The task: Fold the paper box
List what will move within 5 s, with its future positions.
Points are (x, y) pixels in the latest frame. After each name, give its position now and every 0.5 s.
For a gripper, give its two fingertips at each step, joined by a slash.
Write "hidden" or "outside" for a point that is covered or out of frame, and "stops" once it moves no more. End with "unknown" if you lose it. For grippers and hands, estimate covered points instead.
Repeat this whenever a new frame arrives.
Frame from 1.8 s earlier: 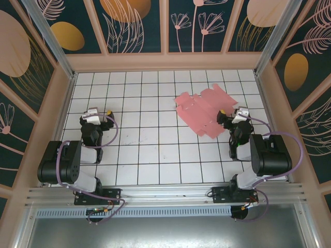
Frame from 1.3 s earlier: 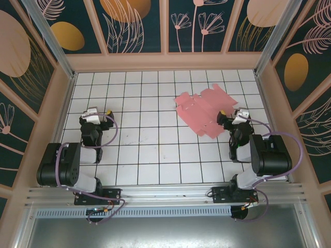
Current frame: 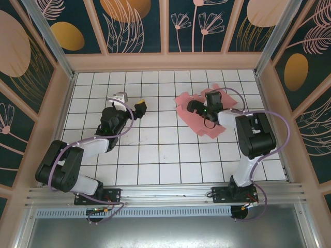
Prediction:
pink flat paper box: (205, 111) (195, 113) (192, 112) (189, 112) (186, 112) (185, 114) (184, 115) (185, 109) (186, 100) (185, 102) (180, 108)
robot's left gripper: (128, 98)/(144, 101) (127, 100)/(142, 99) (138, 94)/(151, 94) (149, 97)/(161, 98) (147, 101)/(160, 102) (153, 92)/(165, 93) (160, 100)/(168, 99) (153, 111)/(162, 109) (149, 121)/(161, 119) (147, 94)/(160, 92) (131, 104)/(146, 101)
robot's right gripper: (190, 107)/(204, 112) (176, 117)/(190, 116) (181, 107)/(196, 107) (196, 105)/(207, 111) (189, 100)/(200, 105) (189, 107)/(201, 112) (177, 126)/(189, 130) (187, 113)/(199, 119) (192, 98)/(205, 104) (183, 98)/(191, 101) (173, 101)/(177, 102)

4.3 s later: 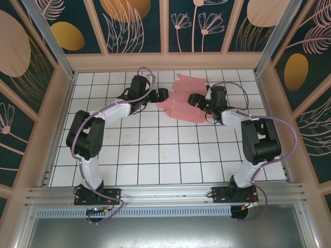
pink flat paper box: (186, 99) (182, 105) (178, 111) (175, 116) (176, 116) (170, 118) (170, 118) (170, 118) (170, 118) stops
robot's left gripper: (154, 94)/(166, 93) (135, 105)/(148, 102) (132, 99)/(147, 96) (161, 88)/(170, 89) (165, 104)/(172, 104) (157, 124)/(164, 122) (168, 104)/(173, 103) (164, 117)/(166, 117) (164, 117)/(166, 116) (164, 116)/(167, 116) (159, 116)/(169, 115)
robot's right gripper: (190, 99)/(201, 103) (176, 97)/(180, 98) (167, 114)/(171, 114) (172, 119)/(177, 118) (185, 126)/(189, 128) (187, 105)/(191, 107) (195, 101)/(202, 105) (195, 106)/(202, 111) (192, 106)/(198, 110) (191, 109)/(193, 111) (192, 110)/(192, 110)

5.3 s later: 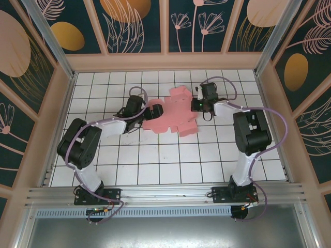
pink flat paper box: (171, 112) (170, 112) (169, 113) (165, 116) (163, 118) (162, 119) (162, 120) (161, 120) (160, 121) stops
robot's left gripper: (147, 113)/(161, 109) (135, 115)/(148, 109) (141, 97)/(155, 92) (157, 83)/(170, 83) (166, 86)/(177, 87) (172, 98)/(181, 99) (170, 90)/(180, 91) (169, 92)/(180, 93) (171, 94)/(179, 94) (172, 102)/(178, 101) (173, 101)/(176, 101)
robot's right gripper: (193, 105)/(193, 105) (197, 104)/(197, 104) (194, 103)/(194, 103) (185, 103)/(185, 103) (184, 104)/(184, 104) (183, 105)/(183, 105) (183, 105)/(183, 105) (181, 106)/(181, 106) stops

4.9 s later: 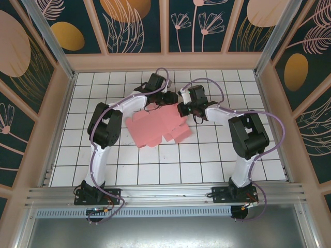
robot's left gripper: (172, 101)/(177, 101) (175, 101)/(176, 101) (175, 102)/(176, 102) (174, 102)/(176, 102) (162, 100)/(172, 98) (152, 96)/(163, 93) (150, 97)/(164, 94) (145, 96)/(158, 94) (149, 102)/(161, 102) (153, 107)/(163, 108) (160, 108)/(168, 109)
robot's right gripper: (179, 107)/(179, 107) (179, 108)/(179, 107) (177, 109)/(181, 108) (179, 113)/(184, 112) (179, 115)/(185, 116) (177, 121)/(181, 122) (179, 121)/(179, 121) (188, 117)/(188, 117) stops

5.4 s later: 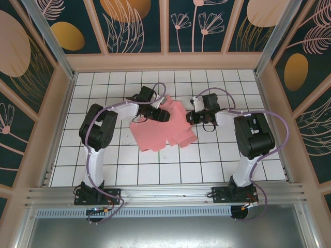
pink flat paper box: (163, 126) (163, 124) (163, 123) (163, 121) (168, 119) (173, 119) (175, 119) stops
robot's left gripper: (162, 117)/(169, 119) (162, 114)/(169, 116) (163, 112)/(170, 113) (159, 115)/(168, 116) (129, 103)/(143, 98) (128, 102)/(141, 96) (128, 101)/(141, 95) (127, 101)/(140, 95) (133, 94)/(144, 88) (143, 88)/(152, 87) (150, 101)/(158, 101)
robot's right gripper: (187, 118)/(187, 118) (187, 117)/(187, 117) (188, 116)/(188, 116) (187, 116)/(187, 116) (188, 109)/(189, 109) (187, 104)/(187, 104) (185, 104)/(185, 104) (182, 105)/(182, 105) stops

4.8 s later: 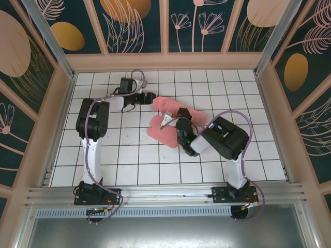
pink flat paper box: (176, 121) (176, 122) (176, 122) (176, 121) (175, 121) (175, 121) (174, 121) (172, 121) (168, 122) (172, 131) (172, 132)
robot's left gripper: (149, 99)/(156, 98) (153, 103)/(161, 104) (152, 103)/(160, 105) (157, 105)/(162, 109) (160, 106)/(164, 110) (162, 106)/(165, 109) (163, 106)/(165, 108) (163, 106)/(164, 107) (162, 107)/(162, 107) (164, 115)/(164, 116) (165, 116)/(166, 117)
robot's right gripper: (183, 107)/(183, 107) (183, 107)/(183, 107) (184, 107)/(184, 106) (184, 106)/(184, 106) (183, 106)/(183, 106) (183, 106)/(183, 106) (181, 106)/(181, 106) (175, 110)/(179, 104) (168, 106)/(179, 98) (180, 98)/(189, 98) (170, 108)/(177, 109)

